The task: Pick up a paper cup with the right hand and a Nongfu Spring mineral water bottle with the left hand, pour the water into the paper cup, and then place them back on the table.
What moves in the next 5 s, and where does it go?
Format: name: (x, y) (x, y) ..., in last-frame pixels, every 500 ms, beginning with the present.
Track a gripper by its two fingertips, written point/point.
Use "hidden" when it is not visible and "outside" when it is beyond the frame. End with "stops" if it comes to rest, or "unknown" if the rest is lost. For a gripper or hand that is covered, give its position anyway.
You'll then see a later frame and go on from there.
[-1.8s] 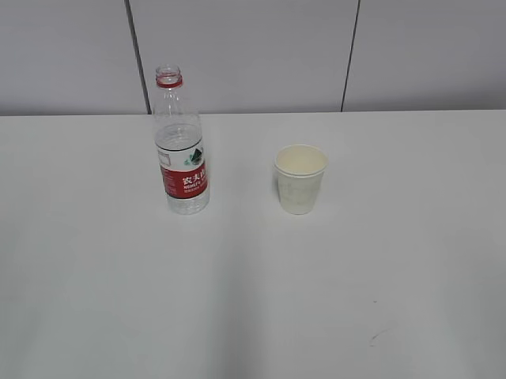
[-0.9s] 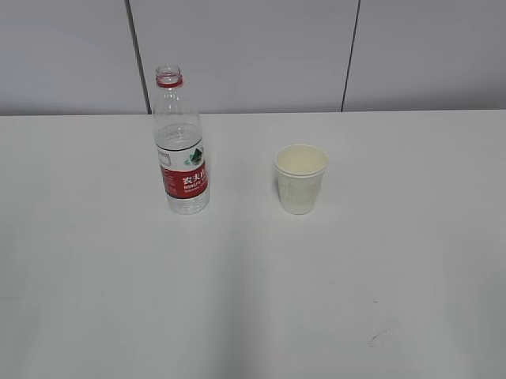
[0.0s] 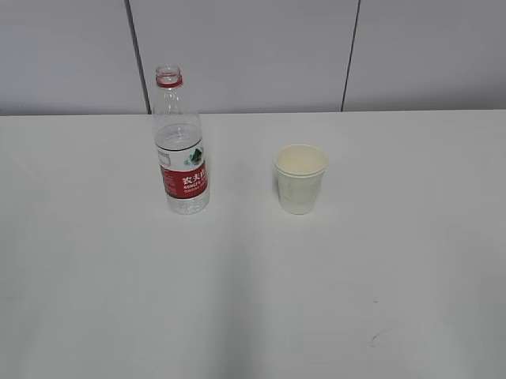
robot's right gripper: outside outside outside outside outside outside outside outside (474, 101)/outside (461, 101)/outside (461, 96)/outside

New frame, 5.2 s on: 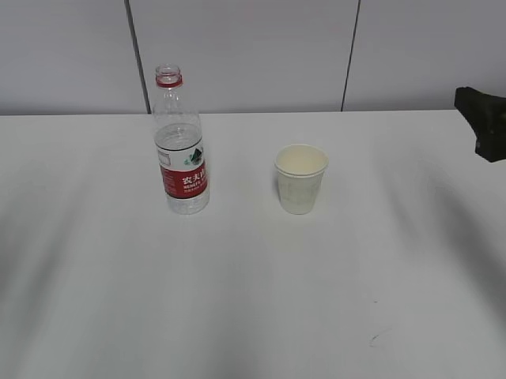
white paper cup: (300, 178) (300, 178) (300, 178) (300, 178) (300, 178) (300, 178) (300, 178) (300, 175) (300, 171) (292, 175) (283, 175)
robot's left gripper: outside outside outside/(4, 146) (22, 169)/(63, 177) (47, 186)/(83, 195) (48, 185)/(84, 194) (55, 213)/(90, 221) (55, 213)/(90, 222) (55, 213)/(89, 222) (55, 213)/(89, 222) (68, 215)/(100, 227)
robot's right gripper: (461, 94)/outside (460, 95)/outside (420, 129)/(463, 112) (381, 179)/(415, 162) (362, 187)/(391, 168) (346, 191)/(372, 174) (321, 196)/(343, 176) (296, 198)/(319, 180) (286, 189)/(309, 173) (284, 184)/(303, 170) (273, 187)/(285, 170)

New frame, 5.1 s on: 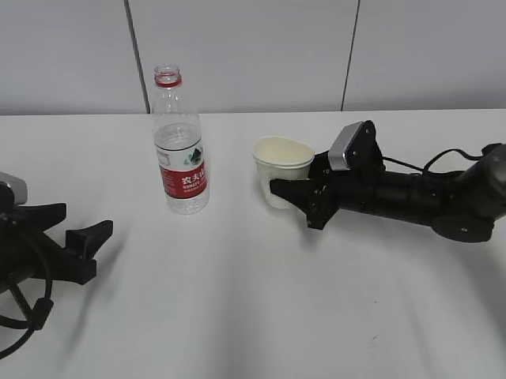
clear water bottle with red label: (180, 147) (180, 147) (180, 147) (185, 146) (186, 144) (180, 137) (174, 117) (172, 108) (172, 114) (175, 118) (171, 121)
white paper cup: (283, 171) (286, 164) (287, 164) (288, 164) (286, 166) (283, 169) (280, 172) (276, 176) (269, 176) (260, 176) (261, 176)
robot's left gripper: (70, 214)/(102, 226) (97, 178)/(128, 195) (133, 167)/(160, 185) (178, 152)/(203, 170) (183, 146)/(207, 162) (185, 147)/(204, 159) (176, 120)/(194, 135) (174, 110)/(191, 128) (169, 110)/(184, 132) (175, 111)/(185, 136) (170, 111)/(178, 137)
robot's right gripper: (274, 184)/(286, 167) (277, 177)/(290, 161) (278, 176)/(290, 160) (278, 176)/(290, 160) (278, 175)/(291, 159) (273, 183)/(283, 166) (271, 185)/(282, 168) (264, 193)/(274, 175) (262, 188)/(273, 172) (253, 188)/(264, 171) (253, 188)/(264, 171)

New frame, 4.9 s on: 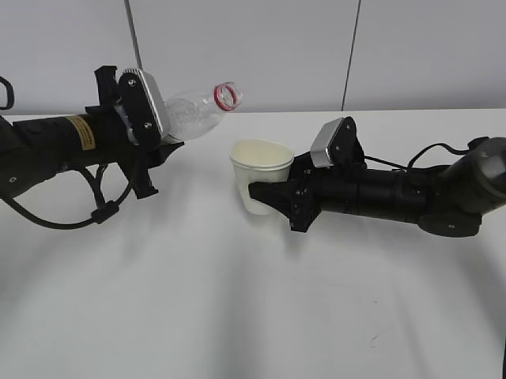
white paper cup: (261, 176) (260, 178) (258, 179) (255, 182) (254, 184) (254, 185) (252, 186) (250, 189) stops
robot's left gripper: (170, 112)/(179, 138) (166, 108)/(173, 134) (166, 106)/(171, 133) (162, 101)/(166, 127) (164, 93)/(166, 120) (170, 92)/(171, 119) (167, 91)/(168, 117) stops
robot's right gripper: (253, 188)/(264, 171) (253, 191)/(264, 174) (248, 192)/(259, 174) (247, 197)/(257, 179) (247, 197)/(257, 179) (247, 197)/(257, 179) (245, 197)/(255, 180) (243, 202)/(252, 183) stops

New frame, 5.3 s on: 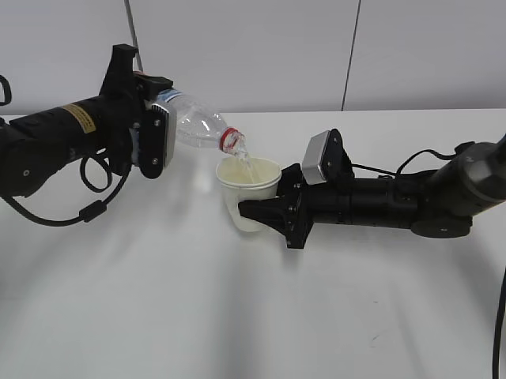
clear water bottle with red label: (176, 113) (175, 112) (184, 114) (176, 106) (153, 114) (154, 123) (170, 148) (176, 154) (181, 160) (180, 162) (178, 165)
white paper cup: (249, 193) (250, 192) (252, 180) (257, 171) (269, 159) (294, 137) (311, 135) (310, 151) (307, 159) (306, 161) (305, 164)
robot's left gripper: (168, 87)/(166, 113) (168, 86)/(166, 112) (172, 97)/(177, 124) (161, 107)/(179, 127) (145, 129)/(168, 143) (156, 135)/(180, 145) (170, 162)/(192, 173) (175, 167)/(196, 178) (183, 173)/(203, 185) (182, 172)/(205, 186) (179, 171)/(209, 189)
robot's right gripper: (243, 205)/(251, 186) (243, 205)/(252, 186) (245, 192)/(255, 174) (248, 183)/(259, 166) (259, 170)/(272, 155) (287, 143)/(303, 132) (299, 143)/(316, 132) (298, 162)/(314, 152) (295, 168)/(311, 157) (289, 171)/(310, 158) (285, 180)/(309, 165)

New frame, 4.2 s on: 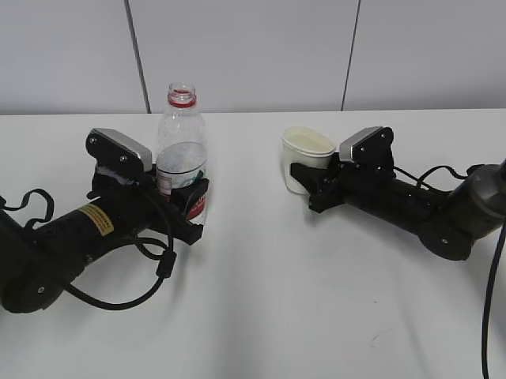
robot's left gripper: (183, 173)/(203, 185) (181, 171)/(207, 188) (168, 180)/(198, 198) (144, 197)/(176, 214) (102, 199)/(138, 212) (56, 193)/(97, 202) (47, 170)/(86, 178) (44, 148)/(81, 155) (48, 156)/(79, 164) (6, 160)/(39, 170) outside/(29, 161)
robot's right gripper: (294, 168)/(310, 158) (287, 171)/(312, 157) (287, 181)/(311, 168) (308, 194)/(328, 180) (341, 185)/(361, 172) (376, 164)/(404, 155) (391, 160)/(421, 152) (420, 144)/(455, 141) (456, 156)/(496, 157) (446, 148)/(486, 151) (454, 138)/(496, 140)

